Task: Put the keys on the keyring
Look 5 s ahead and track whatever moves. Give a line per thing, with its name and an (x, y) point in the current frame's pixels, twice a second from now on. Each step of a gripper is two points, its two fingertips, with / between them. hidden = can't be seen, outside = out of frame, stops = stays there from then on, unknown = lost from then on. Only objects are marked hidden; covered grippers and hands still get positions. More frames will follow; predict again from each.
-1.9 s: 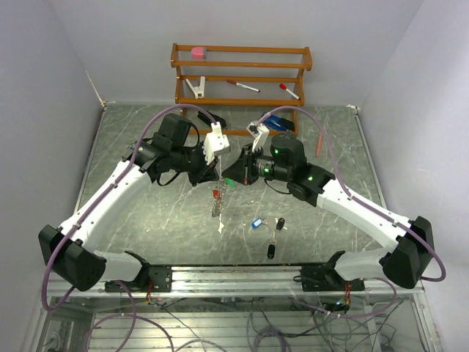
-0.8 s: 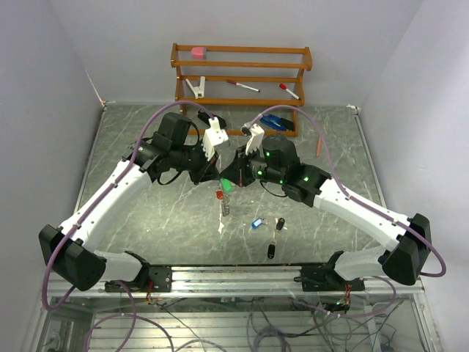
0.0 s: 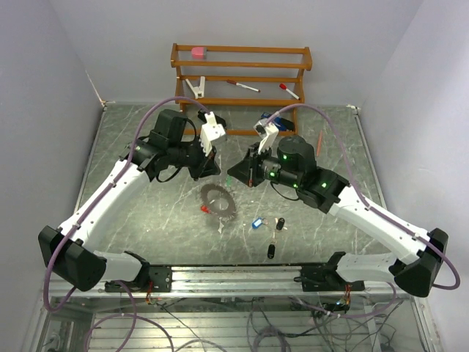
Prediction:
key with green tag: (229, 181) (237, 184) (245, 187) (246, 187) stops
robot's left gripper: (219, 171)/(219, 171) (204, 185)/(204, 185) (194, 196)/(196, 200) (195, 183)/(197, 186) (203, 178)/(204, 182) (205, 183)/(206, 187) (209, 183)/(209, 183) (217, 188)/(217, 188) (216, 181)/(217, 181) (212, 183)/(213, 185) (214, 183)/(216, 186)
robot's right gripper: (228, 171)/(229, 171) (238, 177)/(238, 177) (247, 180)/(247, 180) (247, 181)/(247, 181) stops

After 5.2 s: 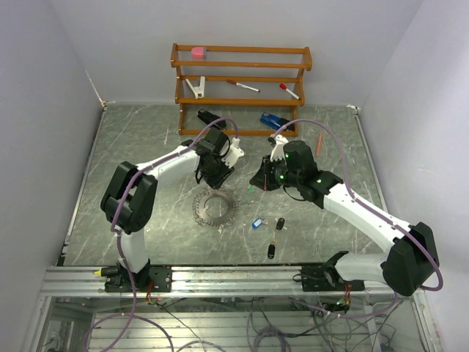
large metal keyring disc: (215, 207) (215, 207) (215, 207) (216, 207) (219, 201) (226, 184) (230, 190) (232, 194) (232, 199) (226, 206) (231, 206)
key with green tag: (250, 187) (251, 187) (252, 187) (253, 187) (255, 185) (256, 181) (251, 176) (250, 181) (256, 180) stops
key with red tag: hidden hidden hidden hidden hidden (217, 185) (237, 190) (248, 189) (252, 198) (248, 214) (254, 218)
robot's left gripper: (215, 183)/(219, 188) (213, 185)/(217, 190) (213, 187)/(217, 192) (214, 190)/(215, 191) (214, 189)/(214, 189) (224, 166)/(224, 166) (233, 178)/(233, 178) (238, 182)/(238, 182) (234, 189)/(234, 189) (227, 200)/(227, 200) (232, 194)/(232, 194)
robot's right gripper: (251, 181)/(251, 181) (252, 181)/(253, 181) (253, 180)/(253, 180) (254, 180)/(254, 180) (254, 180)/(255, 180) (258, 174)/(258, 174) (250, 169)/(250, 169) (250, 173)/(250, 173) (258, 173)/(258, 173) stops

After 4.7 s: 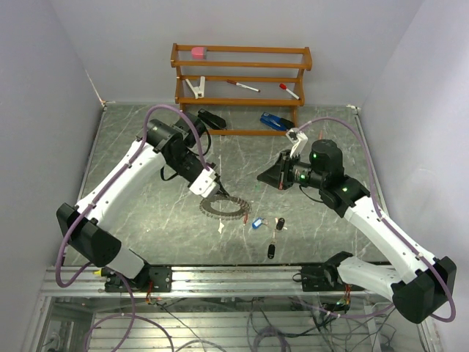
large metal keyring disc: (224, 207) (234, 206) (234, 204) (233, 202) (221, 199) (209, 197) (207, 197) (205, 195) (211, 198) stops
key with green tag: (257, 183) (258, 183) (258, 185) (257, 187) (257, 188) (256, 190) (255, 200) (244, 202) stops
key with red tag: (245, 218) (258, 219) (255, 212) (253, 206) (242, 202) (231, 198) (231, 201) (226, 202) (233, 204) (232, 200) (231, 195)
robot's left gripper: (228, 196)/(228, 196) (234, 192)/(234, 192) (234, 191)/(234, 191) (235, 189)/(235, 189) (226, 183)/(226, 183) (210, 183)/(210, 183) (208, 184)/(208, 184) (207, 185)/(207, 185) (212, 187)/(212, 187) (218, 189)/(218, 189) (219, 185)/(219, 185)
robot's right gripper: (258, 177)/(258, 177) (259, 177)/(259, 177) (260, 175)/(260, 175) (258, 180)/(258, 180) (257, 190)/(257, 190) (257, 183)/(257, 183) (255, 194)/(255, 194) (242, 195)/(247, 193) (244, 165)/(250, 162) (239, 170)/(242, 167) (225, 183)/(227, 179)

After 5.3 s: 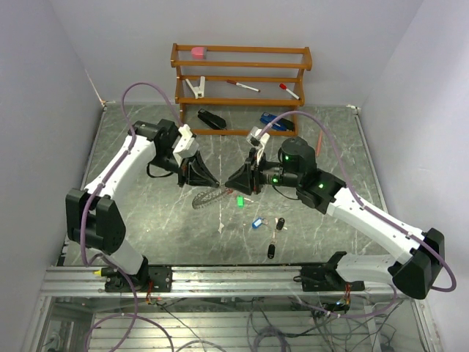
large metal keyring disc: (212, 197) (215, 198) (218, 204) (219, 200) (227, 202) (237, 201) (241, 202) (239, 204) (236, 205) (235, 205) (238, 202)
key with red tag: (230, 192) (235, 200) (244, 207) (244, 210) (251, 206) (259, 200) stops
robot's left gripper: (219, 185)/(219, 185) (218, 184)/(218, 184) (221, 186)/(221, 186) (222, 185)/(222, 185) (220, 181)/(218, 188) (217, 180)/(213, 189) (226, 191)/(222, 198) (224, 190)/(224, 190) stops
robot's right gripper: (225, 183)/(228, 180) (224, 191)/(229, 178) (218, 193)/(222, 179) (218, 191)/(219, 187) (222, 192)/(223, 188) (225, 193)/(226, 189) (224, 191)/(225, 187) (224, 191)/(225, 187) (226, 192)/(227, 188) stops

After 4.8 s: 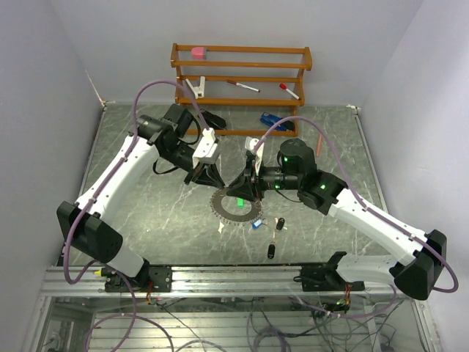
large metal keyring disc: (236, 205) (240, 198) (242, 205) (243, 204) (242, 203) (241, 203) (246, 202) (244, 204) (241, 206) (243, 206) (232, 207)
key with red tag: (258, 200) (261, 198) (262, 199) (263, 198) (262, 198) (262, 198) hidden (265, 220) (264, 219) (266, 219) (256, 223)
robot's left gripper: (224, 187)/(224, 187) (223, 189)/(223, 189) (224, 187)/(222, 191) (226, 183)/(223, 189) (227, 195)/(225, 198) (228, 195)/(226, 198) (229, 186)/(227, 190) (230, 185)/(228, 191) (231, 189)/(231, 189) (231, 188)/(231, 188) (224, 192)/(224, 192)
robot's right gripper: (227, 192)/(228, 188) (228, 193)/(230, 189) (229, 194)/(231, 190) (229, 195)/(230, 191) (229, 195)/(230, 191) (229, 195)/(230, 191) (230, 194)/(231, 190) (230, 194)/(231, 190) (231, 194)/(232, 190) (237, 189)/(239, 183) (255, 166)/(262, 158)

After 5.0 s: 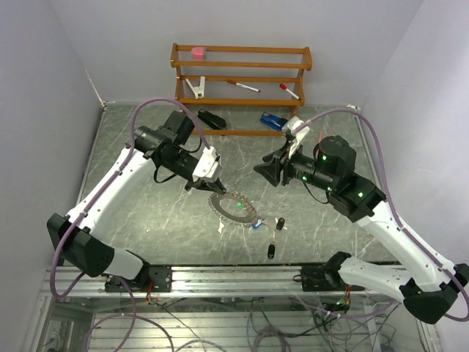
large metal keyring disc: (233, 208) (208, 189) (210, 196) (210, 196) (210, 197) (209, 197) (208, 197) (205, 185) (209, 179) (215, 180) (216, 182)
key with green tag: (243, 201) (243, 201) (243, 201) (243, 201) (243, 201) (243, 201) (246, 200) (245, 178) (227, 178) (211, 177) (212, 174)
robot's left gripper: (224, 192)/(224, 192) (196, 176)/(196, 176) (197, 182)/(197, 182) (197, 183)/(197, 183) (196, 183)/(196, 183) (196, 183)/(196, 183) (196, 183)/(196, 183) (194, 170)/(194, 170) (199, 166)/(199, 166) (208, 168)/(208, 168) (208, 170)/(208, 170)
robot's right gripper: (255, 166)/(262, 158) (248, 199)/(255, 196) (239, 200)/(244, 195) (238, 197)/(243, 191) (236, 194)/(240, 190) (237, 194)/(238, 193) (243, 192)/(243, 192) (248, 169)/(249, 169) (228, 169)/(229, 169) (212, 168)/(212, 168) (212, 165)/(212, 165)

